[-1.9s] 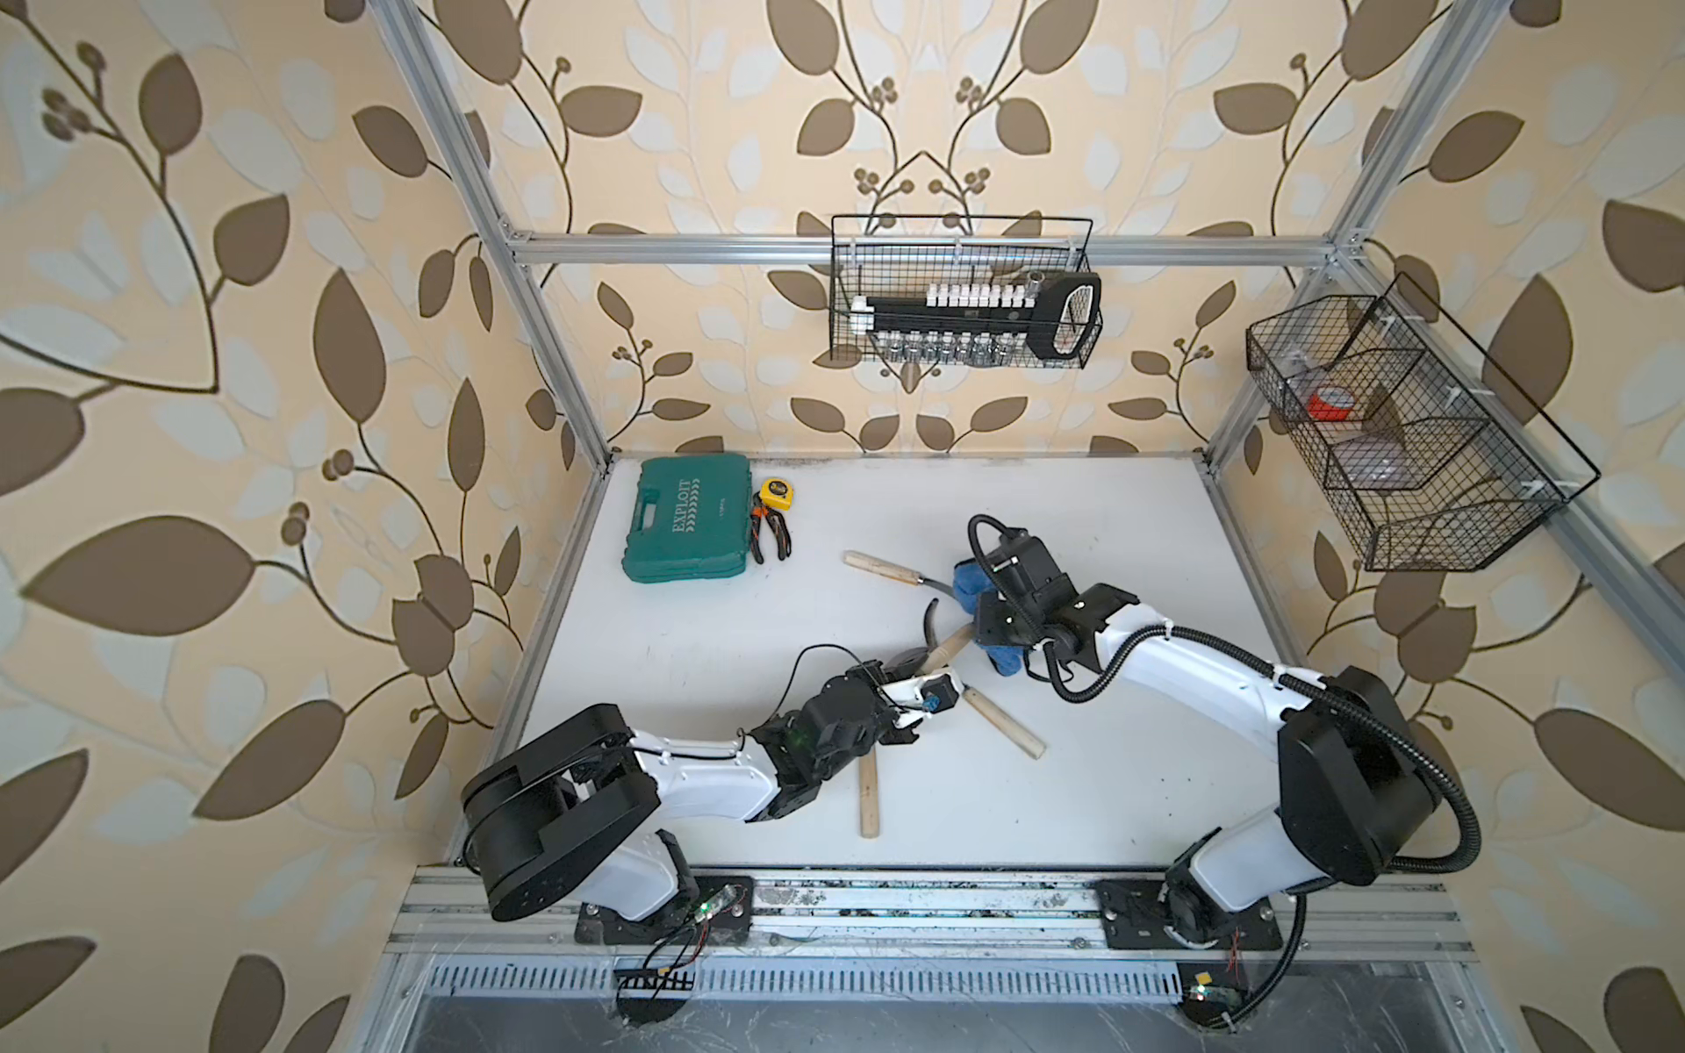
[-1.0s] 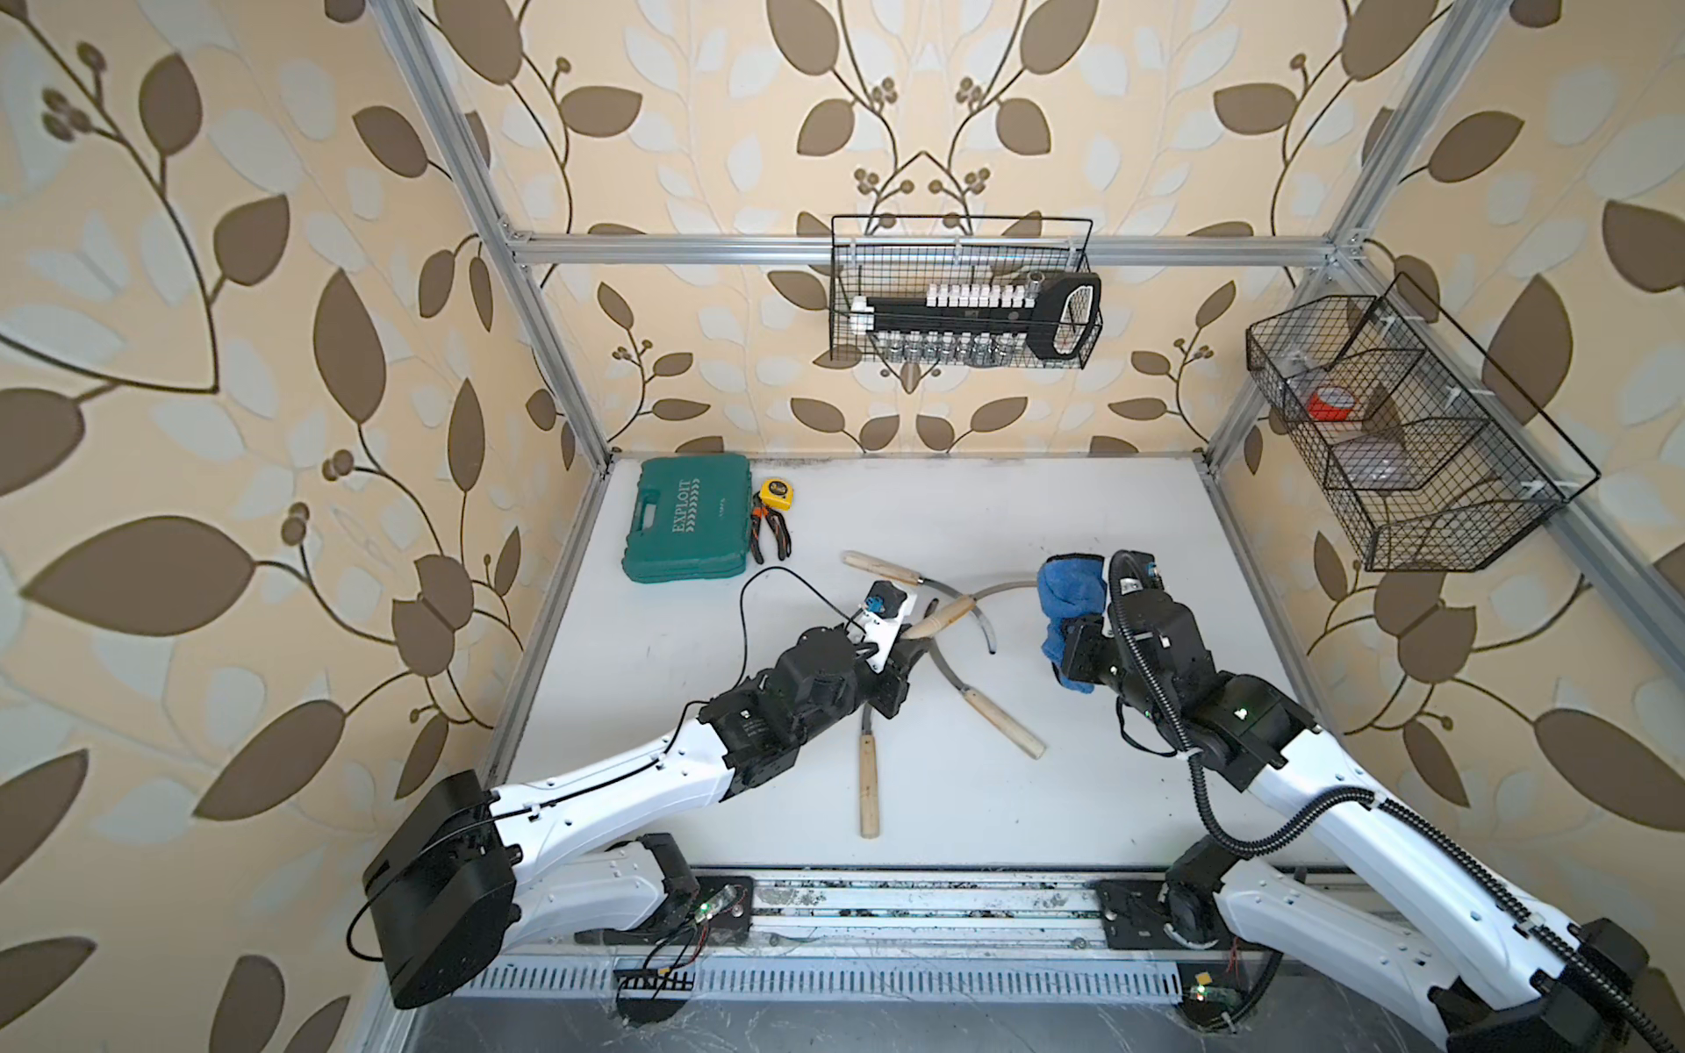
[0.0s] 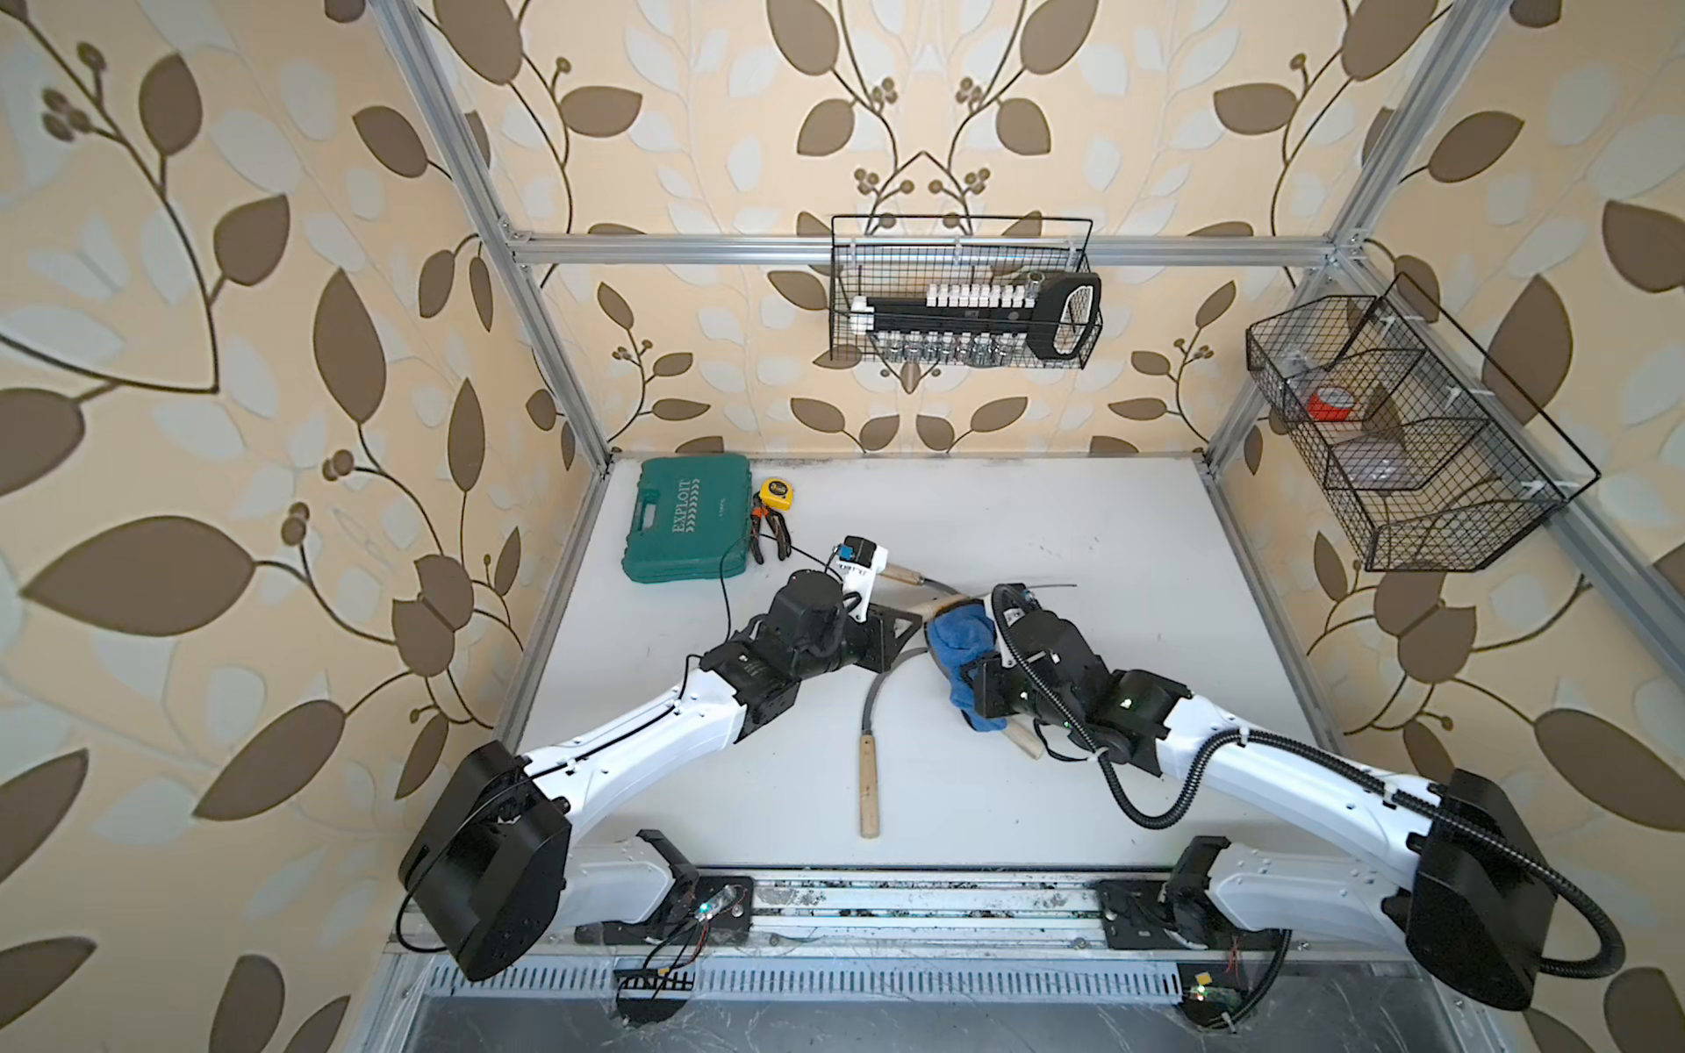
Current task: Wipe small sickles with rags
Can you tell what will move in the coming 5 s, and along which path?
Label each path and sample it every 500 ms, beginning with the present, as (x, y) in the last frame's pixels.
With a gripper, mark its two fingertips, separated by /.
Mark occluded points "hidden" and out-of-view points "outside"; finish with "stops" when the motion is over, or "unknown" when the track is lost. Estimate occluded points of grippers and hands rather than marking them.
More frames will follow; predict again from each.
blue rag: (969, 663) (959, 634) (949, 610) (940, 608) (943, 605) (956, 624) (928, 640) (908, 652) (918, 645) (929, 639) (937, 634)
small sickle with wooden handle: (958, 600) (960, 575) (958, 554) (945, 545) (943, 542) (903, 513) (902, 516) (902, 520) (908, 527) (914, 534) (925, 549)
robot's right gripper: (964, 671)/(970, 670) (951, 631)/(957, 631) (940, 615)/(945, 615) (932, 609)/(938, 608) (936, 607)/(942, 606) (949, 629)/(954, 629) (877, 665)/(882, 662) (887, 644)/(893, 642) (880, 654)/(885, 652) (888, 657)/(894, 655) (949, 632)/(954, 632)

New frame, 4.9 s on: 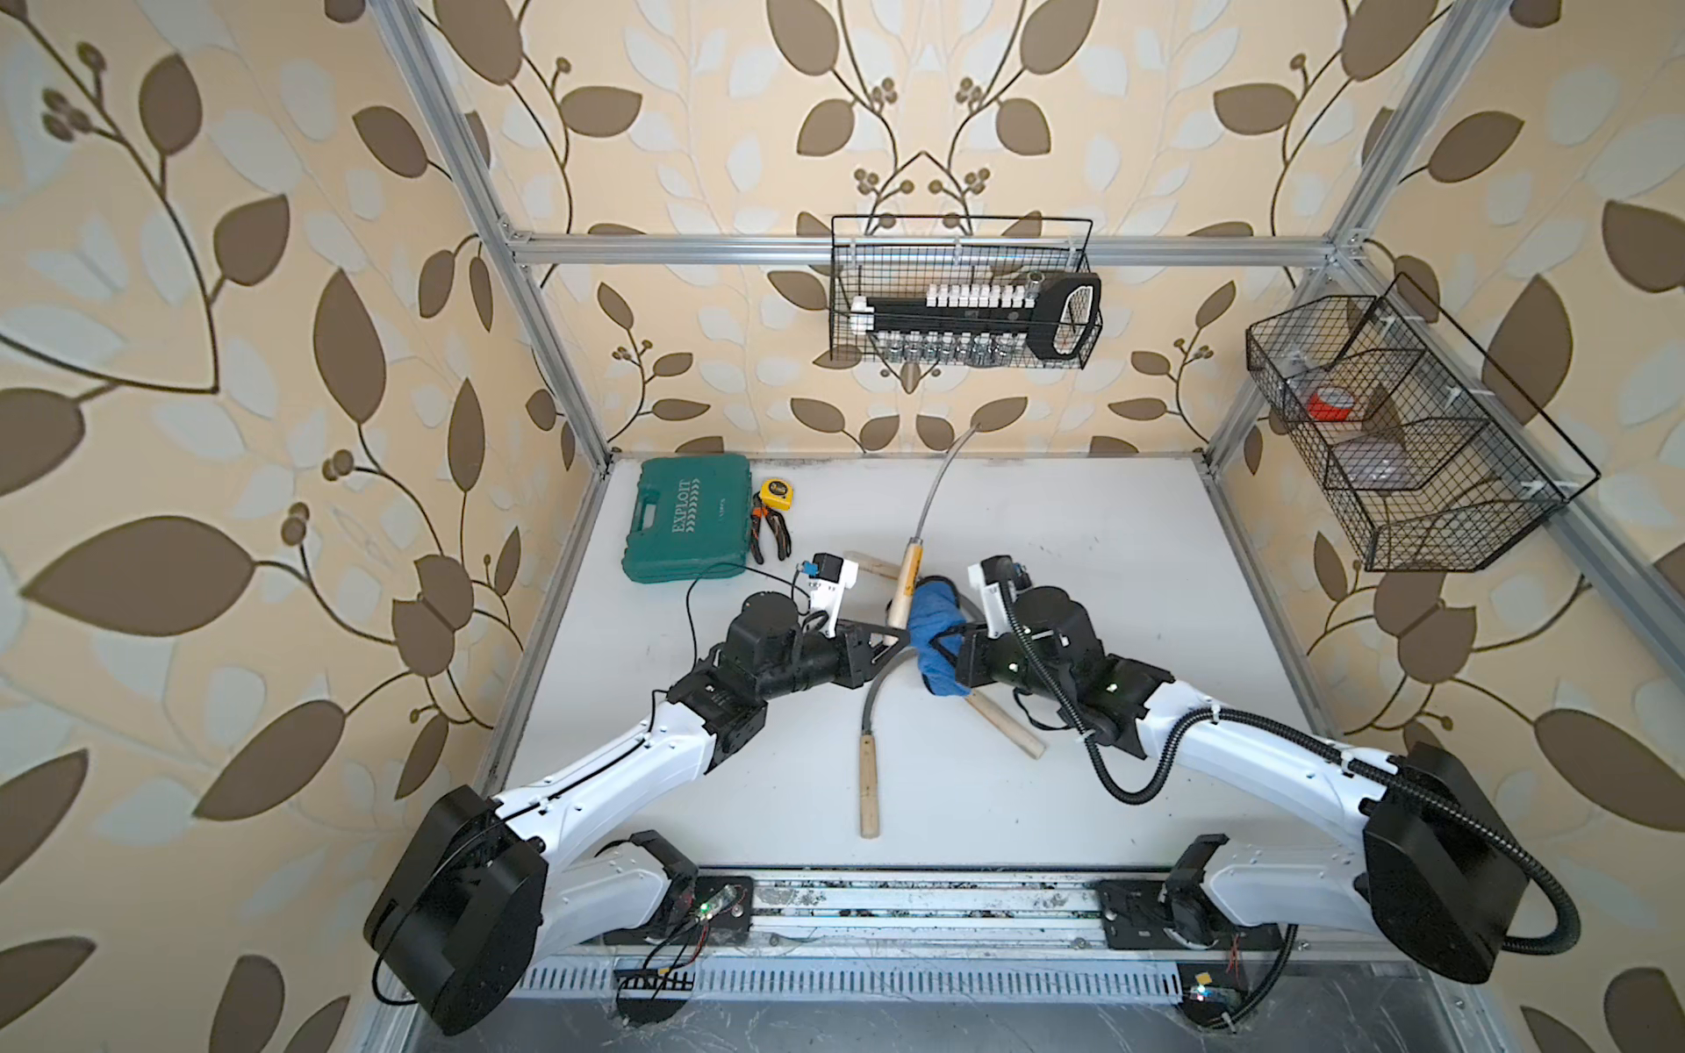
blue rag: (937, 634) (936, 628) (937, 605) (927, 628) (928, 636) (932, 632) (943, 582) (949, 577) (955, 572) (954, 567) (943, 563)
small sickle with wooden handle: (919, 540) (942, 574) (936, 564) (921, 559) (920, 563) (922, 563) (937, 550) (941, 556) (945, 562) (951, 571) (958, 584)
robot's left gripper: (897, 635)/(907, 637) (906, 663)/(918, 667) (906, 653)/(918, 657) (891, 653)/(904, 657) (896, 647)/(909, 652) (887, 651)/(902, 655) (906, 645)/(920, 649) (905, 659)/(919, 663) (919, 653)/(931, 658) (917, 681)/(929, 686) (923, 686)/(935, 691)
robot's right gripper: (930, 638)/(935, 638) (915, 644)/(918, 644) (937, 577)/(941, 578) (911, 636)/(915, 636) (934, 567)/(938, 568) (911, 657)/(915, 656) (935, 582)/(938, 582) (921, 640)/(925, 640) (949, 563)/(952, 563) (959, 560)/(961, 561) (941, 567)/(943, 567)

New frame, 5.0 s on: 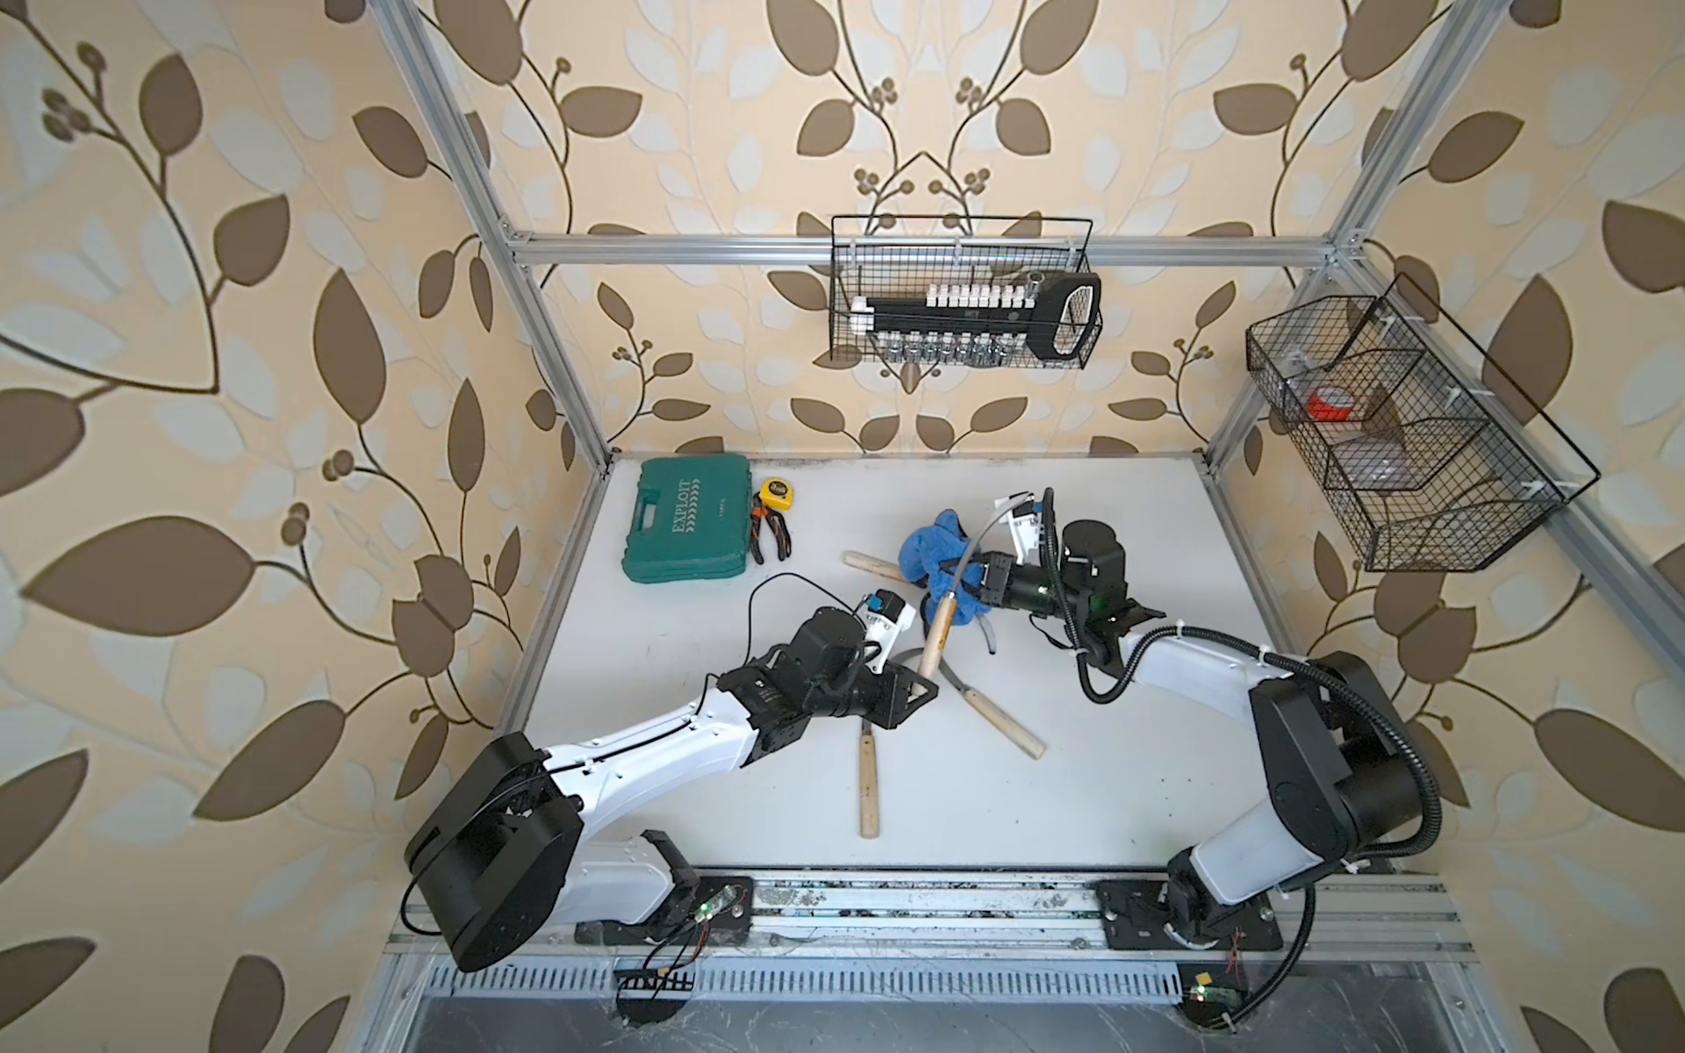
blue rag: (943, 563) (937, 558) (936, 549) (951, 522) (958, 516) (939, 555) (980, 505) (948, 551) (975, 526) (958, 553) (934, 586)
small sickle with wooden handle: (958, 584) (948, 582) (937, 575) stops
robot's right gripper: (941, 567)/(943, 567) (938, 559)/(939, 560) (938, 557)/(940, 558) (951, 520)/(952, 521) (967, 500)/(969, 501) (930, 558)/(932, 558) (987, 491)/(989, 492) (934, 560)/(937, 560) (966, 534)/(968, 535) (973, 512)/(975, 512) (929, 591)/(931, 591)

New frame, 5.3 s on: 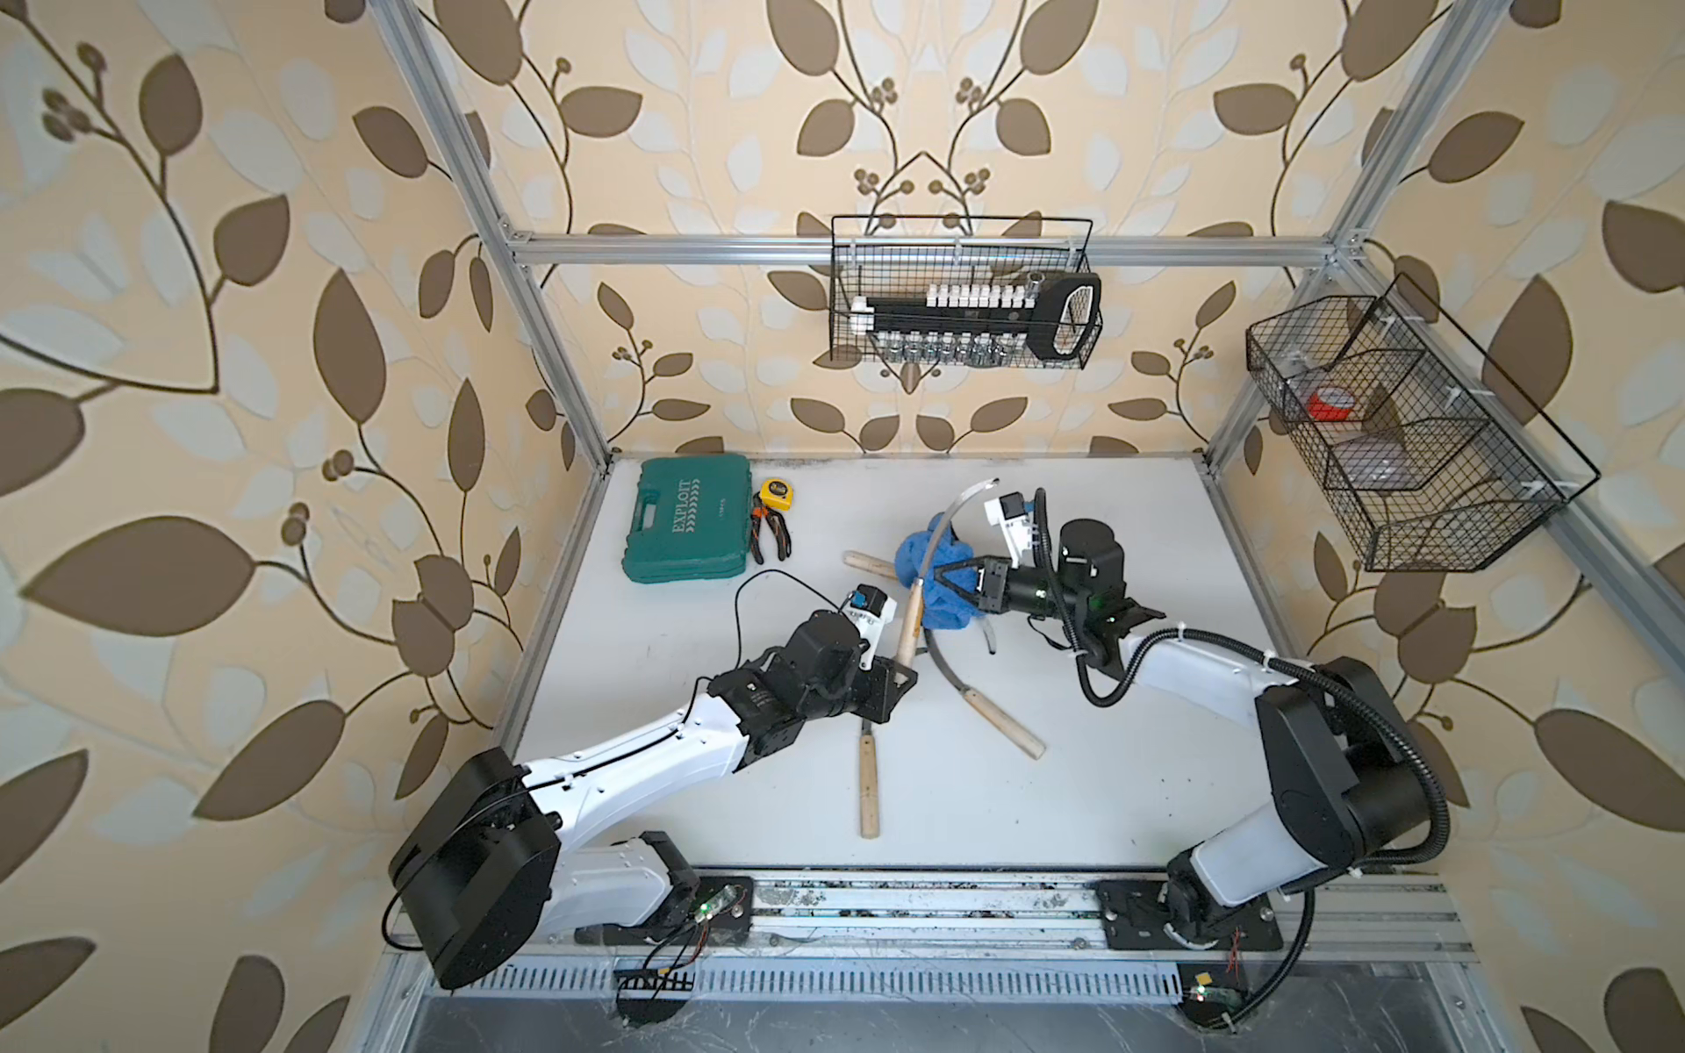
blue rag: (940, 574) (1003, 495) (1127, 545) (1214, 661) (1203, 674) (1203, 671) (1203, 671) (1203, 671) stops
small sickle with wooden handle: (929, 574) (935, 571) (898, 577) (945, 555) (1032, 553) (1074, 569) (1076, 582) stops
robot's left gripper: (901, 674)/(914, 678) (903, 671)/(917, 675) (873, 680)/(888, 682) (919, 656)/(934, 657) (999, 638)/(1014, 640) (1038, 637)/(1053, 641) (1039, 637)/(1059, 643) (1035, 632)/(1068, 644) (969, 563)/(1020, 599) (833, 685)/(902, 703) (775, 741)/(839, 728)
robot's right gripper: (935, 572)/(937, 572) (999, 492)/(1001, 493) (1117, 542)/(1120, 543) (1194, 654)/(1199, 658) (1190, 665)/(1195, 670) (1191, 663)/(1196, 668) (1191, 663)/(1196, 667) (1190, 663)/(1195, 668) (1185, 661)/(1190, 666) stops

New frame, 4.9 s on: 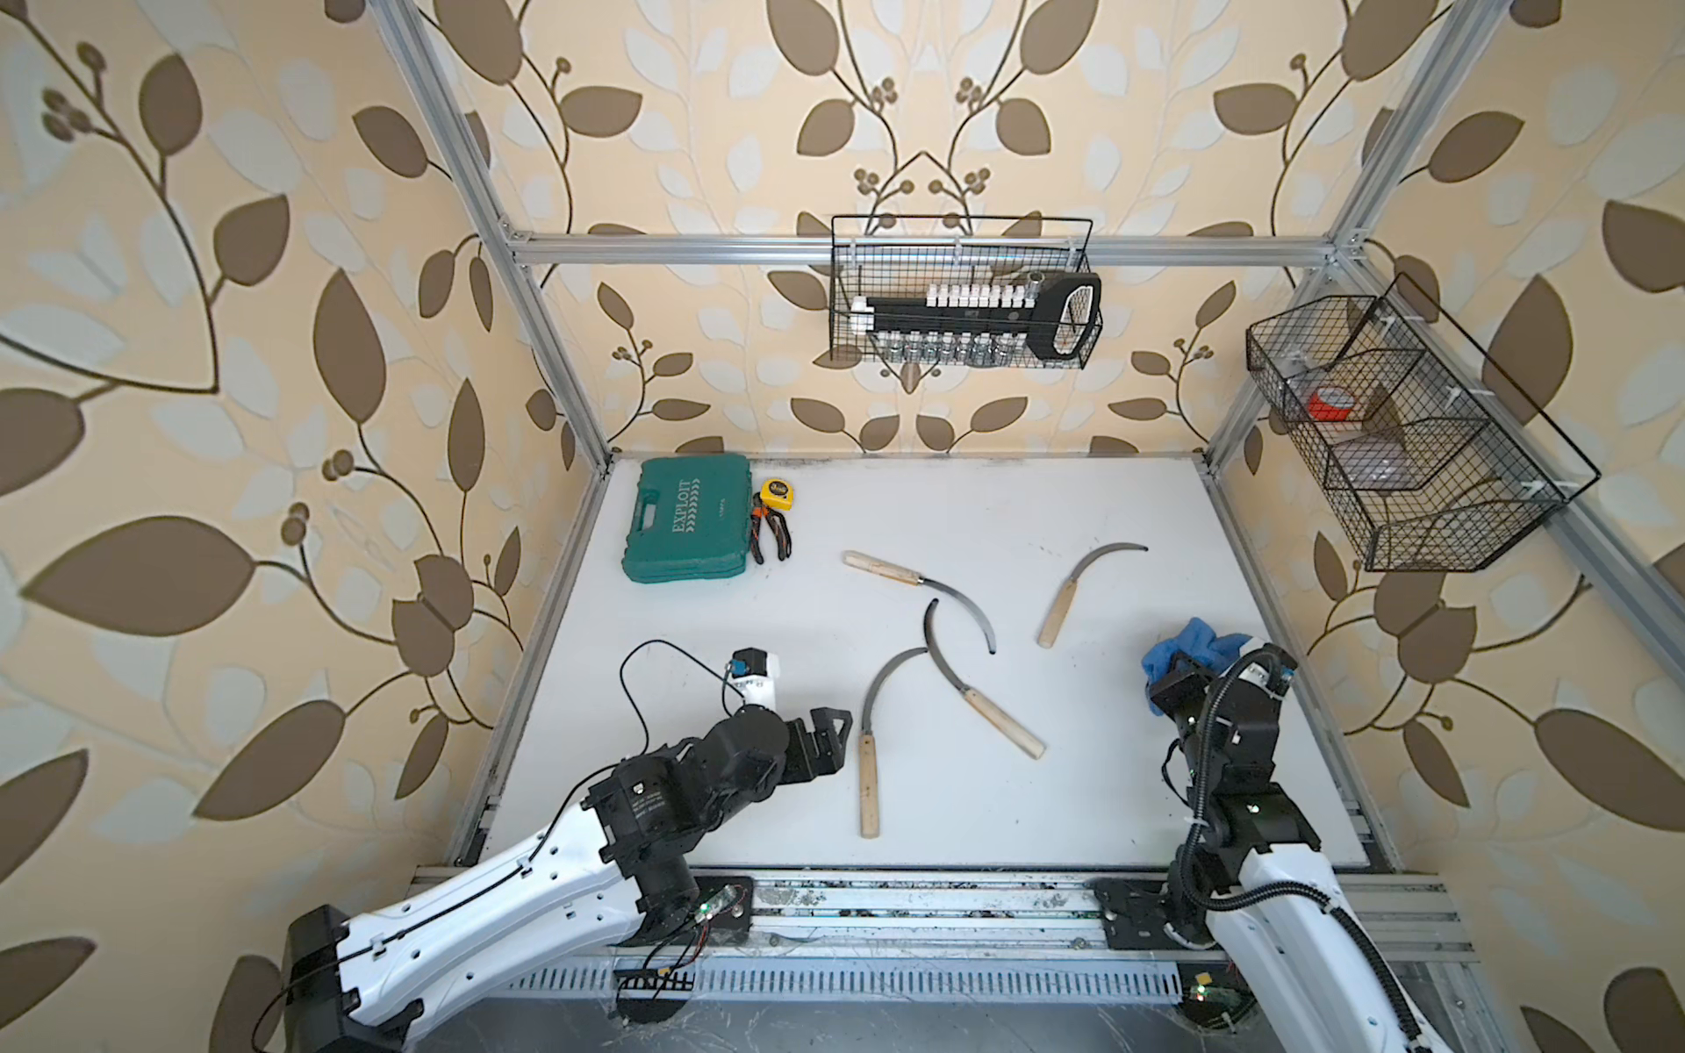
blue rag: (1193, 663) (1183, 671) (1178, 674) (1173, 674) (1172, 672) (1172, 671) (1170, 671) (1149, 644) (980, 645) (917, 658) (898, 680)
small sickle with wooden handle: (877, 745) (879, 743) (878, 739) (875, 737) (867, 739) (861, 740) (864, 741) (866, 681) (894, 652) (886, 667) (865, 683)
robot's left gripper: (785, 728)/(849, 718) (786, 799)/(847, 791) (823, 803)/(882, 795) (859, 821)/(907, 816) (865, 818)/(887, 815) (847, 820)/(879, 815) (864, 823)/(882, 821) (842, 769)/(861, 769) (855, 728)/(873, 733) (859, 732)/(876, 738) (843, 733)/(860, 739)
robot's right gripper: (1178, 656)/(1183, 660) (1171, 662)/(1175, 666) (1166, 664)/(1170, 669) (1164, 665)/(1169, 669) (1163, 661)/(1167, 665) (1161, 661)/(1165, 665) (1160, 660)/(1165, 664) (1140, 650)/(1145, 653) (960, 639)/(964, 638) (900, 666)/(904, 665) (875, 693)/(880, 691)

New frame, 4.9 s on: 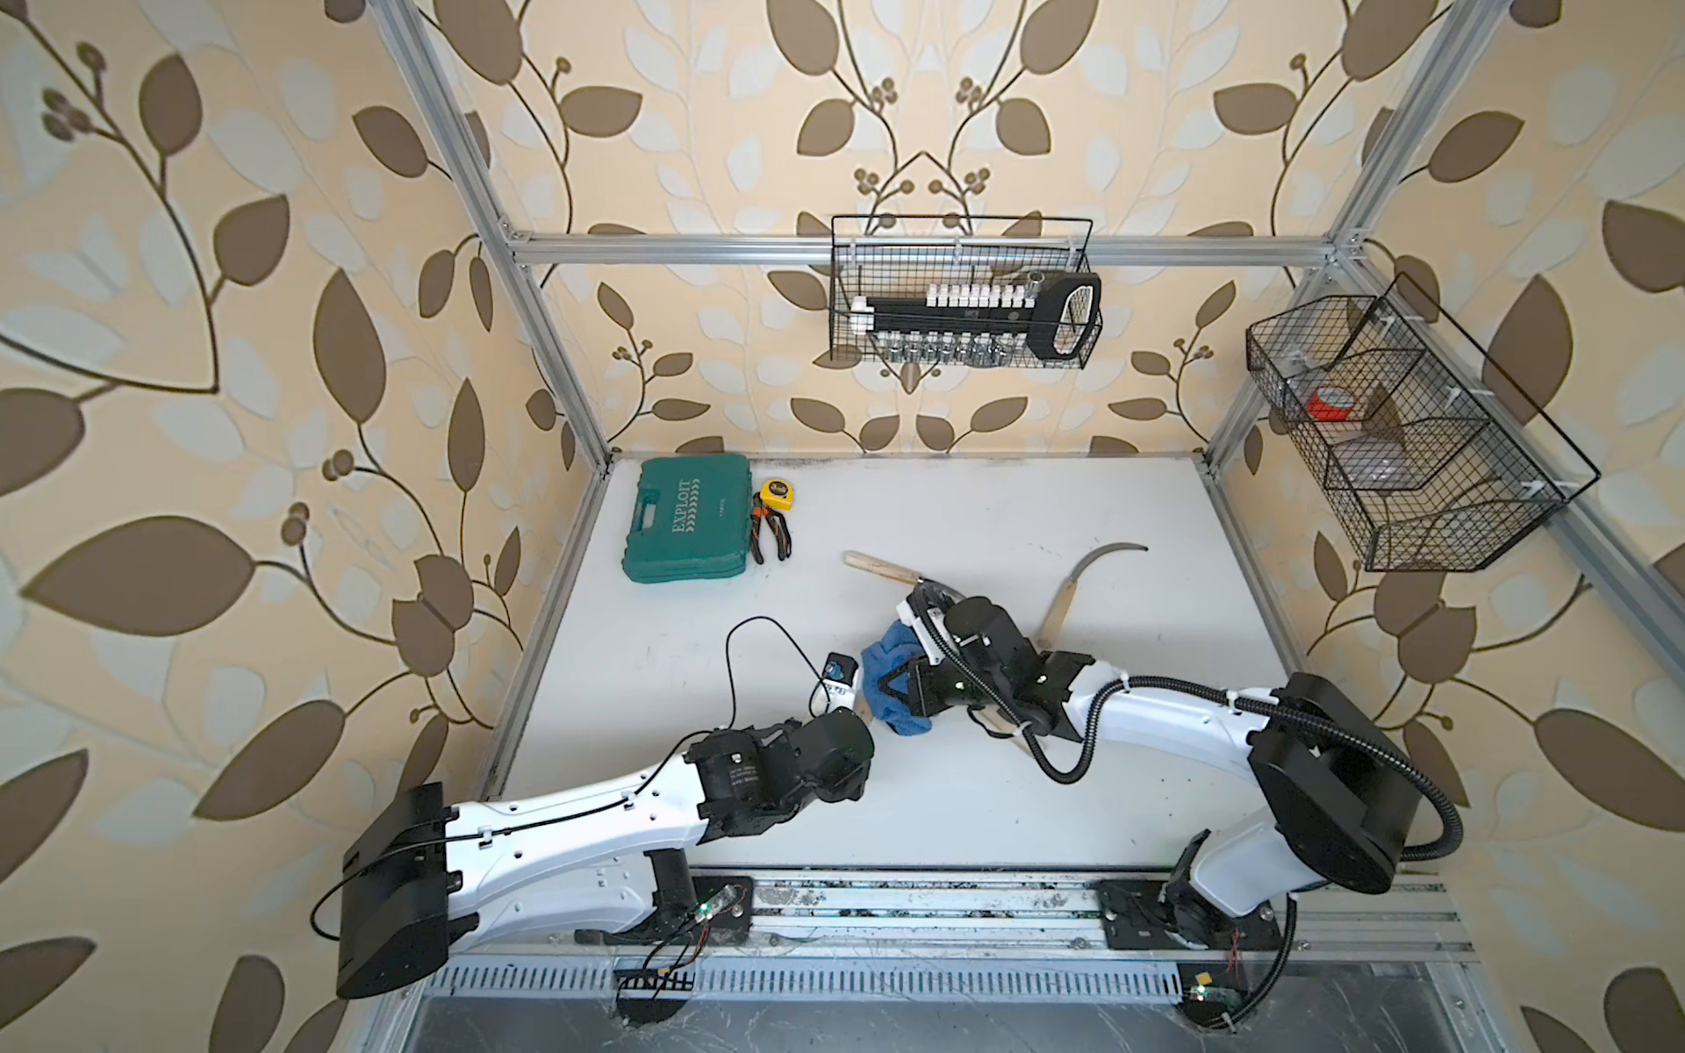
blue rag: (900, 677) (889, 693) (878, 688) (869, 690) (862, 692) (857, 691) (852, 690) (864, 684) (881, 667) (969, 623) (996, 625)
small sickle with wooden handle: (866, 682) (862, 689) (852, 690) (841, 693) (834, 694) (832, 691) (830, 688) (843, 683) (863, 675) (883, 661) (894, 662)
robot's left gripper: (846, 733)/(864, 739) (838, 729)/(855, 734) (828, 728)/(845, 733) (819, 729)/(837, 734) (810, 719)/(827, 723) (793, 710)/(811, 713) (803, 705)/(821, 709) (818, 692)/(835, 698) (832, 687)/(849, 693) (845, 682)/(862, 689) (861, 686)/(876, 695)
robot's right gripper: (882, 684)/(886, 683) (856, 718)/(859, 716) (863, 699)/(868, 697) (844, 721)/(847, 718) (849, 705)/(854, 703) (823, 722)/(827, 718) (838, 695)/(842, 692) (842, 702)/(847, 699) (859, 684)/(863, 682) (953, 615)/(958, 614) (982, 632)/(988, 632)

